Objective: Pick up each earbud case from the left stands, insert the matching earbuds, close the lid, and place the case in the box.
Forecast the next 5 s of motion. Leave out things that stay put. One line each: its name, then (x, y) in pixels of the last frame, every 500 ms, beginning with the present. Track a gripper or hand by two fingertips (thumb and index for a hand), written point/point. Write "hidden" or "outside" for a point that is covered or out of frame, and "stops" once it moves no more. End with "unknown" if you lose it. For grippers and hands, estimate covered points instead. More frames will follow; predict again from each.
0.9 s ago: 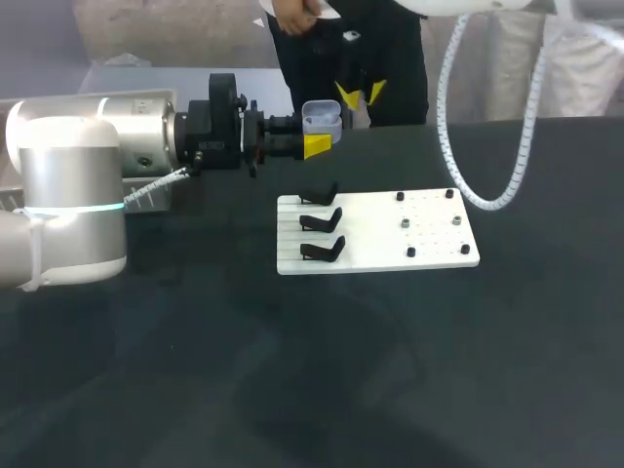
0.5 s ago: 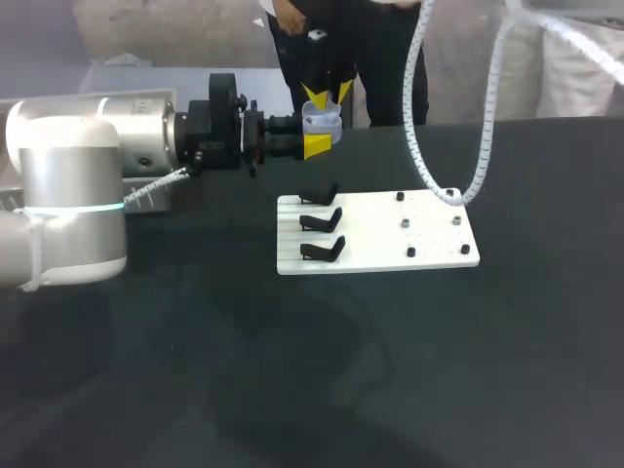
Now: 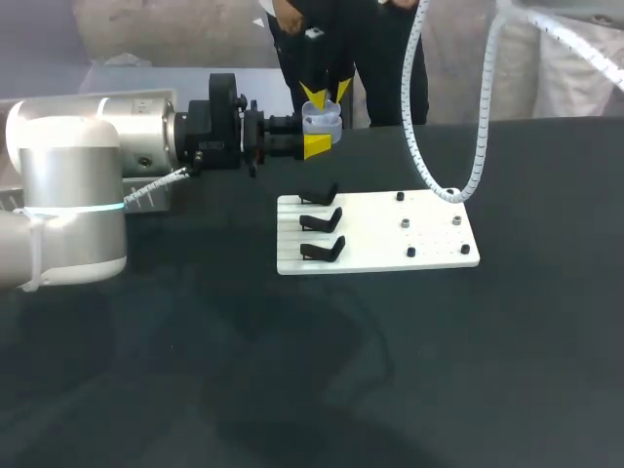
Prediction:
lavender earbud: (328, 105) (327, 111) (323, 113) (320, 115) (317, 116) stops
robot's right gripper: (322, 104)/(331, 100) (320, 111)/(330, 106) (313, 109)/(324, 104) (310, 111)/(319, 106) (311, 115)/(320, 109) (313, 115)/(322, 110) (314, 117)/(323, 112) (315, 120)/(324, 115) (312, 122)/(321, 116) (311, 122)/(320, 116) (306, 126)/(323, 117)

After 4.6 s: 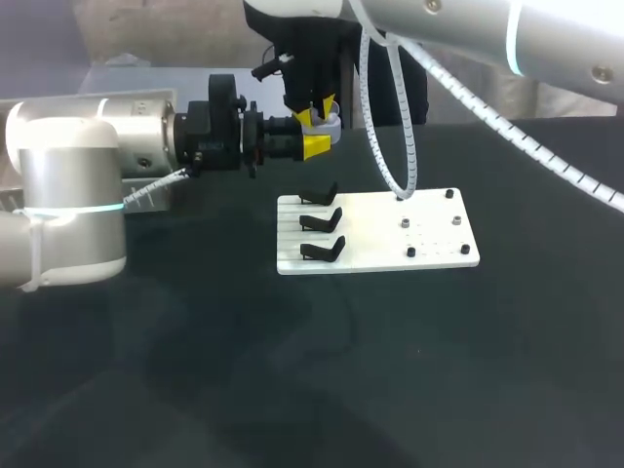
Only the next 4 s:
lavender earbud case: (321, 125) (321, 124) (322, 124) (322, 124) (322, 124) (322, 126) (293, 103) (175, 59) (121, 95)
hand on the left: outside outside outside (293, 6)/(286, 19) (300, 13)/(292, 26) (307, 17)/(298, 31) (316, 14)/(308, 27) stops
robot's left gripper: (328, 129)/(329, 140) (329, 128)/(330, 139) (329, 128)/(330, 139) (329, 128)/(330, 139) (329, 128)/(330, 139) (329, 129)/(330, 139) (299, 103)/(301, 114) (182, 60)/(186, 72) (125, 95)/(130, 104)
robot's right gripper: (310, 123)/(321, 116) (306, 126)/(323, 116) (308, 120)/(327, 109) (305, 81)/(326, 70) (322, 98)/(342, 91) (322, 109)/(344, 102) (338, 94)/(390, 91) (345, 146)/(407, 147) (330, 174)/(395, 177)

